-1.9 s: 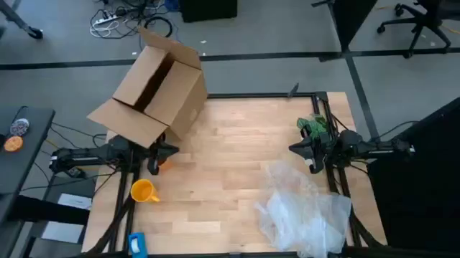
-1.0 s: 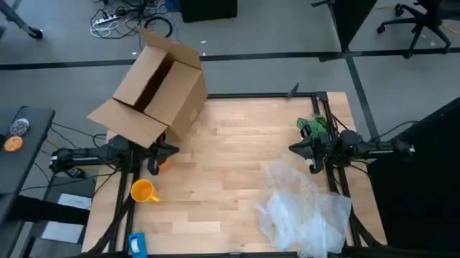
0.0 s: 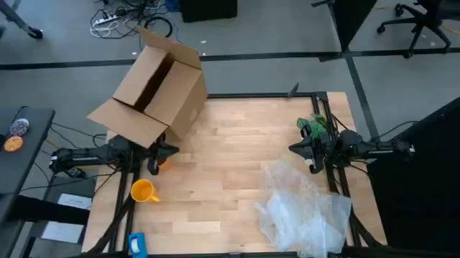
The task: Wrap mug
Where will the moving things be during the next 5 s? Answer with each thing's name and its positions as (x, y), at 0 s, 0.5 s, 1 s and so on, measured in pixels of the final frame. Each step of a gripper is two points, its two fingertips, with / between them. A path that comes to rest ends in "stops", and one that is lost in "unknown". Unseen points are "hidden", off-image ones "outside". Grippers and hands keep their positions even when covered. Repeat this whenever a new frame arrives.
cardboard box: (157, 92) (157, 92) (156, 87) (178, 87) (185, 95) (184, 99) (183, 99) (183, 99) (194, 100) (207, 100) (208, 100)
left gripper: (179, 149)/(179, 150) (179, 147)/(179, 148) (163, 130)/(163, 133) (198, 147)/(198, 149) (213, 170)/(213, 172) (186, 127)/(186, 129) (157, 102)/(158, 104) (152, 113)/(152, 115) (167, 120)/(168, 122) (188, 120)/(188, 122) (161, 116)/(162, 118)
right gripper: (289, 147)/(289, 149) (289, 147)/(289, 149) (289, 147)/(289, 149) (291, 144)/(291, 147) (291, 145)/(291, 147) (285, 146)/(285, 148) (276, 145)/(276, 147) (269, 144)/(269, 146) (263, 146)/(263, 148) (257, 133)/(257, 135) (257, 113)/(257, 115)

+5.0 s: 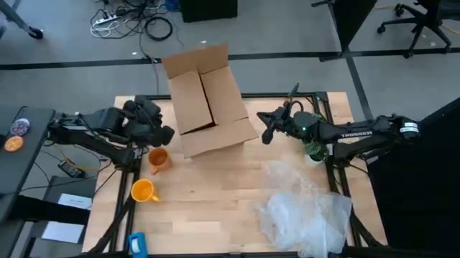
cardboard box: (208, 100) (209, 105) (224, 106) (235, 108) (237, 108) (232, 101) (231, 100) (231, 98) (231, 96) stops
left gripper: (161, 116)/(162, 118) (178, 126)/(178, 128) (194, 130)/(194, 133) (199, 129)/(199, 132) (184, 131)/(184, 133) (183, 158)/(183, 160) (186, 171)/(186, 173) (180, 167)/(183, 170) (172, 160)/(177, 165) (164, 153)/(172, 159) (158, 149)/(167, 157)
right gripper: (257, 113)/(257, 115) (249, 122)/(249, 124) (258, 129)/(258, 131) (275, 129)/(275, 131) (267, 139)/(267, 141) (263, 128)/(263, 130) (261, 145)/(261, 147) (256, 153)/(256, 155) (251, 157)/(251, 158) (245, 160)/(245, 162) (245, 159)/(245, 161)

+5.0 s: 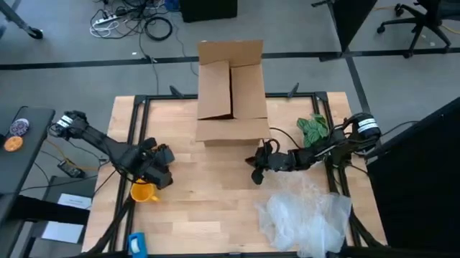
dark orange mug: (160, 161) (161, 161) hidden (190, 169) (196, 173) (199, 177) stops
left gripper: (158, 149)/(167, 157) (158, 152)/(164, 159) (163, 155)/(166, 159) (182, 166)/(183, 169) (192, 173)/(193, 176) (196, 177)/(197, 182) (198, 178)/(199, 187) (208, 187)/(208, 196) (221, 197)/(220, 206) (231, 206)/(230, 215) (235, 208)/(234, 217)
right gripper: (245, 159)/(245, 161) (245, 159)/(245, 161) (245, 158)/(245, 161) (253, 154)/(253, 157) (263, 145)/(263, 147) (266, 145)/(266, 147) (264, 153)/(264, 155) (270, 195)/(272, 198) (275, 240)/(280, 244) (287, 238)/(296, 248) (288, 220)/(297, 235)

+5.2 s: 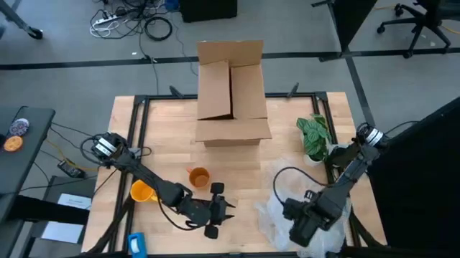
bubble wrap sheet: (308, 209) (308, 209) (305, 202) (301, 187) (295, 154) (302, 121) (302, 111) (302, 105) (303, 105) stops
bubble wrap sheet: (292, 222) (292, 222) (288, 215) (281, 205) (277, 204) stops
left gripper: (236, 207)/(235, 216) (236, 204)/(234, 213) (237, 199)/(237, 208) (239, 192)/(238, 201) (236, 190)/(236, 199) (237, 190)/(237, 199) (239, 192)/(239, 201) (240, 192)/(240, 201) (240, 190)/(240, 199) (241, 187)/(241, 197) (242, 187)/(242, 195)
right gripper: (284, 214)/(293, 229) (277, 210)/(283, 224) (283, 204)/(284, 208) (290, 182)/(291, 184) (302, 135)/(302, 137) (327, 92)/(326, 94) (305, 93)/(303, 96) (289, 100)/(287, 105) (284, 117)/(282, 125) (279, 133)/(278, 144) (275, 152)/(274, 165)

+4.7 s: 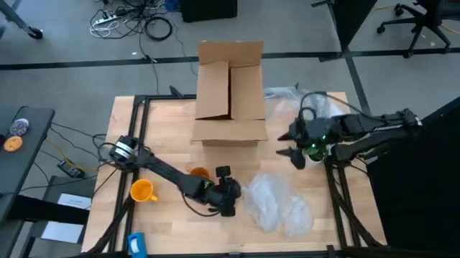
bubble wrap sheet: (277, 204) (277, 206) (277, 207) (275, 212) (257, 205) (242, 197) (240, 184) (237, 176) (250, 176) (257, 176) (257, 177)
left gripper: (241, 186)/(241, 196) (243, 188)/(243, 195) (245, 190)/(245, 193) (243, 195)/(243, 197) (238, 182)/(238, 184) (231, 163)/(232, 164) (221, 124)/(222, 125) (220, 112)/(222, 113) (217, 122)/(219, 124) (216, 133)/(218, 134) (217, 143)/(218, 145)
right gripper: (277, 140)/(276, 152) (273, 161)/(273, 173) (270, 181)/(270, 194) (267, 190)/(270, 203) (266, 193)/(269, 207) (266, 198)/(269, 212) (263, 210)/(263, 222) (252, 214)/(253, 224) (287, 200)/(290, 213) (302, 204)/(303, 216) (290, 218)/(291, 229)

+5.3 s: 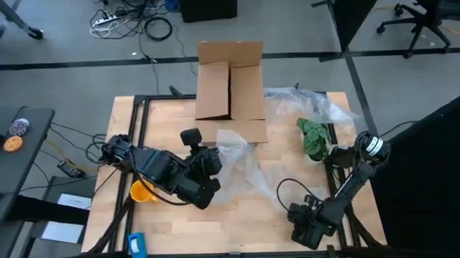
bubble wrap sheet: (256, 177) (257, 178) (255, 181) (257, 187) (259, 193) (252, 202) (253, 182) (245, 166) (237, 174) (223, 196) (213, 206)
left gripper: (216, 148)/(218, 150) (216, 156)/(217, 158) (216, 164)/(216, 166) (210, 178)/(211, 180) (204, 192)/(205, 194) (191, 213)/(192, 215) (192, 207)/(193, 209) (182, 211)/(183, 213) (162, 222)/(163, 224) (141, 233)/(142, 236) (136, 238)/(138, 245)
right gripper: (290, 214)/(294, 226) (300, 204)/(305, 216) (295, 208)/(296, 211) (301, 199)/(302, 201) (308, 191)/(308, 192) (300, 198)/(300, 199) (289, 153)/(289, 156) (291, 131)/(291, 133) (295, 137)/(294, 142) (283, 168)/(280, 180) (287, 199)/(289, 208)

